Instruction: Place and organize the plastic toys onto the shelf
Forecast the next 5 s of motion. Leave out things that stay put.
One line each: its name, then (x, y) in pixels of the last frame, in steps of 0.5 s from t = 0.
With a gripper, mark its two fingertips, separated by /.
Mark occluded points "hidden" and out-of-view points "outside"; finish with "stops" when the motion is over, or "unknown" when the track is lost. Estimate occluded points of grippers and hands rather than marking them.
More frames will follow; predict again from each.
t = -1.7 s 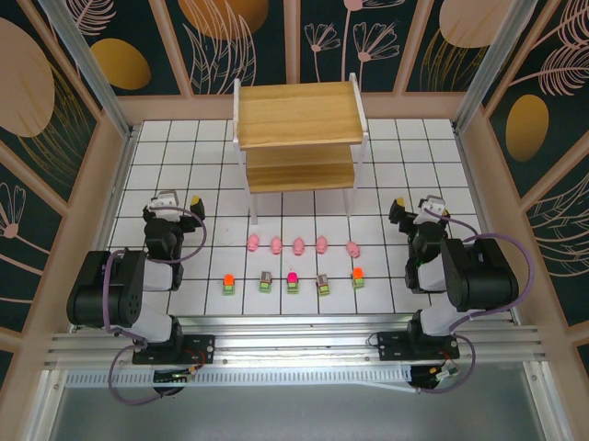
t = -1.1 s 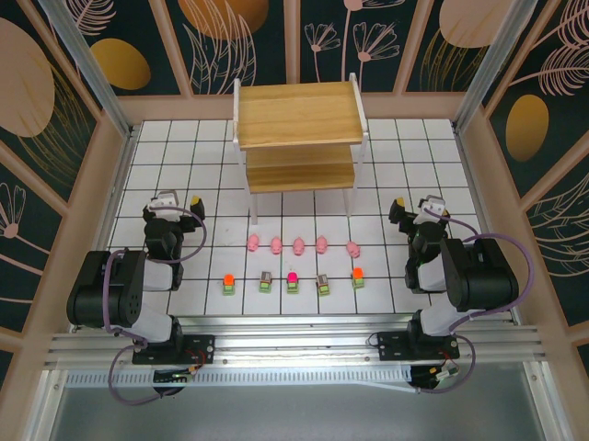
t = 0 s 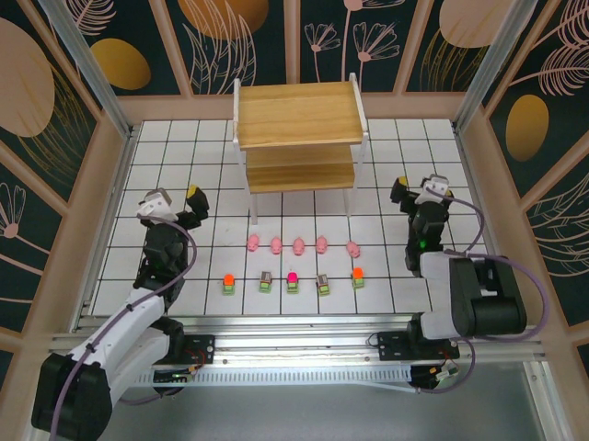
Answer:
robot's left gripper: (159, 199)/(192, 187) (199, 209)/(232, 206) (223, 228)/(254, 232) (222, 239)/(253, 243) (222, 239)/(253, 244) (222, 239)/(253, 244) (223, 241)/(254, 245) (223, 241)/(254, 245) (223, 241)/(254, 246) (233, 241)/(263, 250) (238, 236)/(268, 247)
robot's right gripper: (406, 179)/(438, 187) (393, 186)/(424, 201) (349, 240)/(377, 245) (348, 270)/(373, 275) (350, 279)/(370, 281) (350, 276)/(365, 277) (350, 280)/(363, 281) (351, 281)/(362, 281) (354, 278)/(362, 279) (344, 242)/(353, 242) (341, 192)/(349, 192)

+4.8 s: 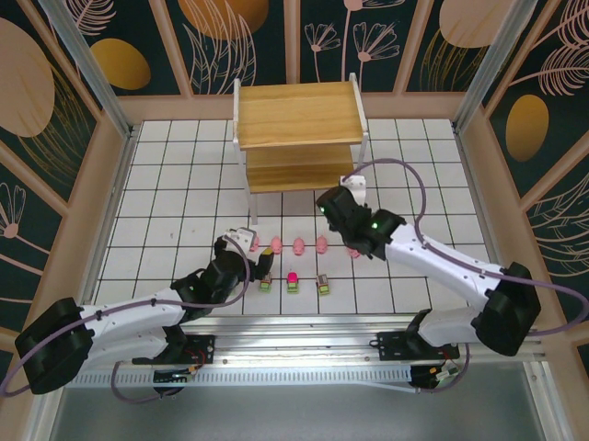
robot's left gripper: (238, 238)/(267, 249) (238, 236)/(268, 247) (238, 236)/(268, 246) (238, 236)/(268, 246) (238, 236)/(268, 246) (235, 236)/(266, 246) (229, 238)/(260, 245) (222, 247)/(249, 248) (229, 260)/(256, 265) (217, 275)/(243, 275) (216, 288)/(240, 287)
robot's right gripper: (342, 208)/(350, 209) (339, 182)/(347, 182) (337, 176)/(345, 176) (337, 173)/(346, 173) (332, 174)/(347, 175) (332, 176)/(349, 177) (336, 182)/(352, 183) (331, 216)/(345, 216) (324, 254)/(337, 253) (325, 263)/(338, 262) (326, 266)/(338, 264)

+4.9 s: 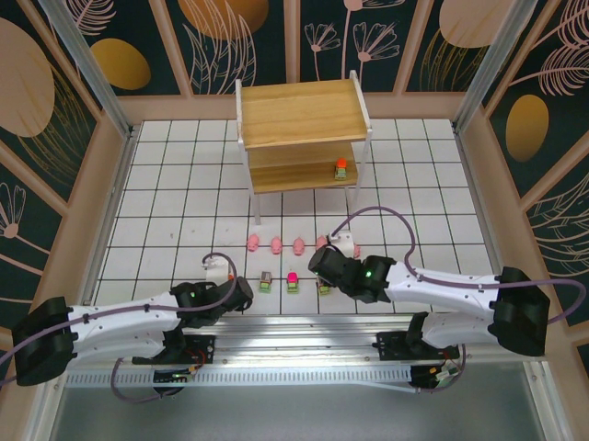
green toy truck with orange top: (228, 284) (228, 284) (228, 284) hidden (240, 273) hidden hidden hidden hidden hidden hidden
robot's left gripper: (215, 286)/(240, 285) (219, 290)/(239, 289) (221, 291)/(236, 290) (225, 289)/(233, 289) (241, 273)/(248, 273) (283, 232)/(291, 233) (309, 192)/(317, 193) (315, 176)/(322, 177) (317, 173)/(324, 174) (316, 174)/(325, 175) (315, 175)/(328, 177)
robot's right gripper: (326, 265)/(338, 264) (327, 266)/(337, 265) (329, 268)/(337, 267) (330, 268)/(337, 267) (335, 265)/(342, 264) (356, 253)/(362, 254) (363, 253)/(369, 254) stops

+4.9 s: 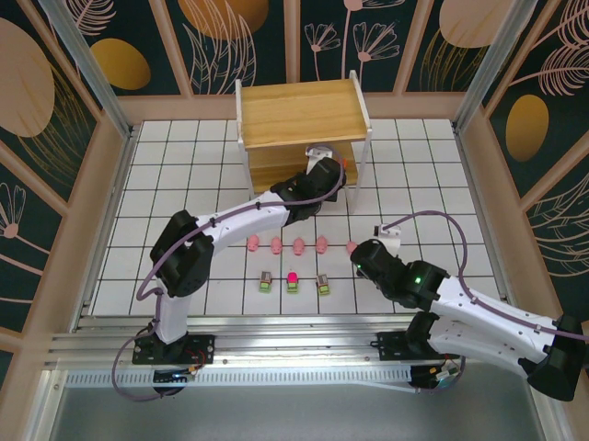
robot's left gripper: (316, 175)/(328, 176) (312, 176)/(329, 177) (310, 184)/(328, 187) (275, 216)/(294, 219) (246, 245)/(264, 248) (242, 255)/(260, 259) (241, 257)/(260, 261) stops
robot's right gripper: (365, 253)/(372, 254) (365, 253)/(371, 254) (362, 255)/(370, 256) (352, 263)/(365, 264) (327, 276)/(344, 275) (317, 281)/(337, 280) (316, 284)/(331, 283) (318, 286)/(331, 286) stops

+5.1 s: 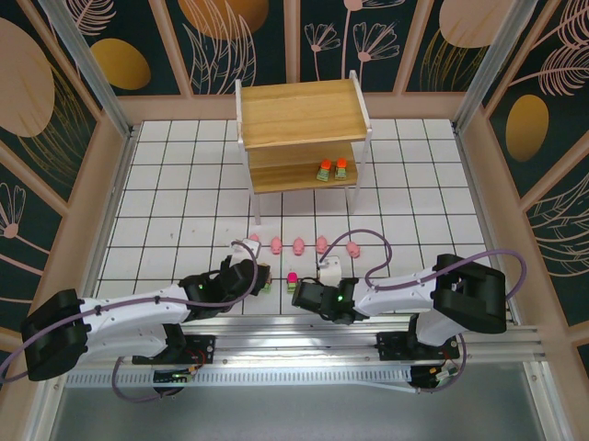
robot's right gripper: (321, 288)/(329, 287) (323, 287)/(331, 286) (320, 269)/(329, 268) (322, 233)/(331, 232) (316, 201)/(325, 200) (307, 183)/(316, 182) (305, 178)/(313, 178) stops

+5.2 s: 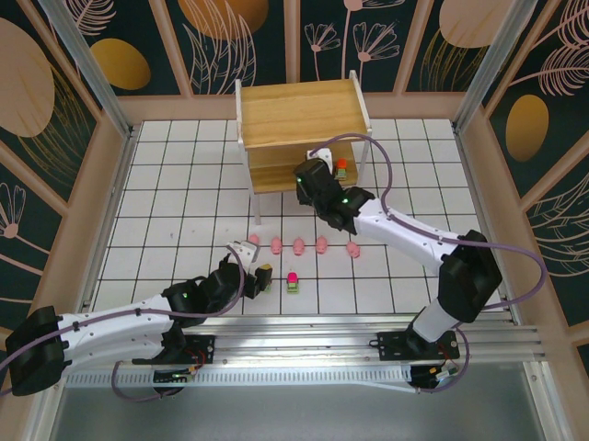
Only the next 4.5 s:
robot's left gripper: (248, 257)/(267, 266) (257, 260)/(276, 270) (257, 269)/(276, 275) (255, 274)/(275, 279) (257, 279)/(276, 283) (256, 278)/(273, 280) (259, 280)/(272, 283) (262, 280)/(270, 282) (267, 271)/(275, 272) (269, 241)/(277, 242)
robot's right gripper: (305, 181)/(319, 181) (308, 196)/(322, 195) (316, 225)/(328, 224) (321, 249)/(332, 248) (321, 256)/(332, 255) (322, 257)/(331, 257) (323, 258)/(330, 257) (324, 258)/(329, 257) stops

